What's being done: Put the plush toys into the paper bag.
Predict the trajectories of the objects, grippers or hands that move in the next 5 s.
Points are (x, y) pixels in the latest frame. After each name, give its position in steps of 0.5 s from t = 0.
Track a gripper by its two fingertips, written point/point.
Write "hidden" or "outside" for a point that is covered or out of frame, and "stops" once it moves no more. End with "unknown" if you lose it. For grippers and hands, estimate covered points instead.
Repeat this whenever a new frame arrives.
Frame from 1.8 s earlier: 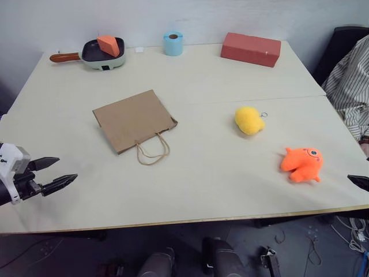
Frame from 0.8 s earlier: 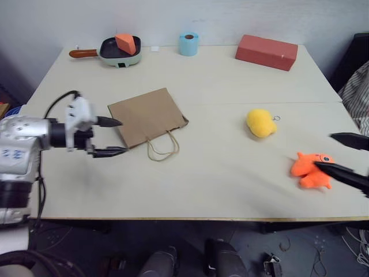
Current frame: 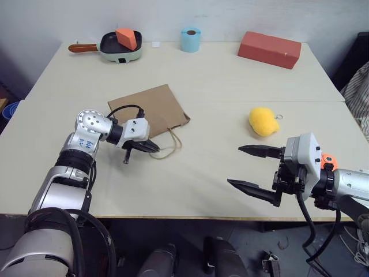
brown paper bag: (149, 114) (166, 134) (183, 138) (183, 149) (174, 155) (168, 152) (169, 147) (171, 142) (173, 142) (182, 144) (188, 144)
yellow plush toy: (264, 121) (257, 119) (256, 119) (253, 118) (252, 118) stops
orange plush monster: (317, 170) (311, 166) (309, 164) (306, 163) (305, 162) stops
left gripper: (160, 151)/(159, 148) (192, 140)/(191, 138) (216, 122)/(215, 118) (222, 122)/(221, 119) (225, 132)/(224, 128) (228, 119)/(227, 115) (224, 97)/(223, 93) (216, 80)/(215, 77) (217, 87)/(215, 84) (219, 100)/(218, 98) (217, 113)/(216, 109)
right gripper: (227, 180)/(238, 148) (211, 162)/(219, 144) (187, 147)/(190, 142) (178, 154)/(180, 148) (172, 157)/(174, 149) (164, 156)/(166, 144) (160, 154)/(162, 140) (160, 152)/(162, 138) (164, 151)/(167, 141) (198, 145)/(199, 140) (237, 130)/(240, 128)

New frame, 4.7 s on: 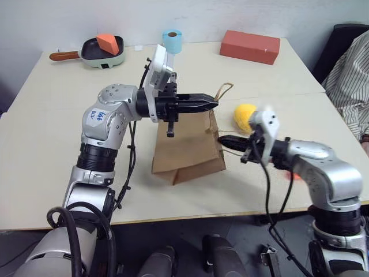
brown paper bag: (187, 144) (189, 144) (190, 144) (188, 143) (161, 141) (165, 150) (164, 144) (163, 134) (168, 128) (173, 130) (178, 132)
yellow plush toy: (248, 118) (250, 118) (246, 118) (237, 89) (217, 123) (238, 127) (212, 145) (188, 138) (186, 123) (188, 127) (191, 131)
left gripper: (219, 104)/(217, 101) (216, 118)/(214, 115) (212, 107)/(210, 104) (210, 107)/(209, 104) (208, 86)/(207, 83) (208, 97)/(207, 94) (213, 102)/(212, 99) (217, 102)/(216, 99) (221, 98)/(220, 94) (214, 96)/(213, 93) (208, 95)/(206, 92)
right gripper: (218, 140)/(219, 138) (250, 123)/(254, 121) (236, 126)/(249, 111) (233, 96)/(239, 88) (216, 131)/(223, 120) (236, 133)/(243, 123) (211, 152)/(217, 141) (187, 145)/(193, 134) (182, 128)/(188, 119) (224, 135)/(230, 129) (265, 143)/(271, 139)

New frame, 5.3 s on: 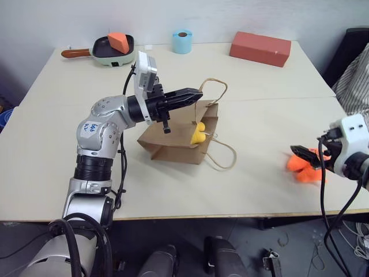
brown paper bag: (182, 134) (180, 134) (178, 134) (172, 130) (172, 130) (171, 130) (172, 130) (175, 131) (180, 129) (198, 125) (209, 123)
yellow plush toy: (192, 133) (191, 133) (189, 132) (183, 129) (182, 128) (181, 127) (180, 127) hidden (191, 123) (204, 122) hidden
orange plush monster: (308, 165) (307, 165) (266, 150) (196, 124) (190, 126) (184, 129) (180, 130) hidden hidden (201, 124) (201, 125)
left gripper: (204, 95)/(202, 92) (203, 95)/(201, 92) (201, 94)/(199, 91) (201, 91)/(199, 89) (200, 90)/(198, 87) (199, 89)/(198, 86) (201, 88)/(199, 85) (203, 86)/(201, 83) (202, 84)/(200, 81) (199, 81)/(197, 78) (196, 81)/(194, 78)
right gripper: (290, 147)/(296, 145) (296, 158)/(306, 154) (258, 144)/(265, 139) (191, 118)/(198, 113) (197, 125)/(208, 119) (203, 133)/(217, 125) (220, 158)/(228, 156) (213, 148)/(218, 147) (225, 134)/(228, 133) (226, 116)/(229, 113) (226, 98)/(228, 95)

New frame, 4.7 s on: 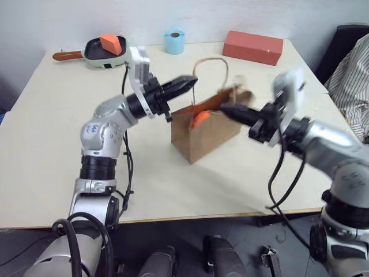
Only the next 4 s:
brown paper bag: (209, 123) (209, 122) (211, 125) (217, 126) (217, 126) (219, 127) (220, 136) (222, 151) (218, 153)
yellow plush toy: (213, 121) hidden (218, 121) (225, 122) hidden hidden hidden hidden hidden
orange plush monster: (201, 124) (201, 126) (202, 131) (207, 131) (205, 130) hidden hidden hidden hidden
left gripper: (197, 80)/(195, 77) (195, 82)/(193, 79) (179, 109)/(170, 90) (184, 144)/(173, 122) (204, 145)/(192, 126) (206, 136)/(196, 125) (200, 133)/(198, 131) (187, 144)/(187, 137) (170, 151)/(171, 137)
right gripper: (220, 107)/(223, 104) (229, 92)/(232, 89) (229, 116)/(241, 104) (223, 145)/(231, 136) (205, 146)/(207, 144) (205, 148)/(207, 147) (253, 167)/(258, 152) (299, 191)/(308, 158) (298, 183)/(306, 152)

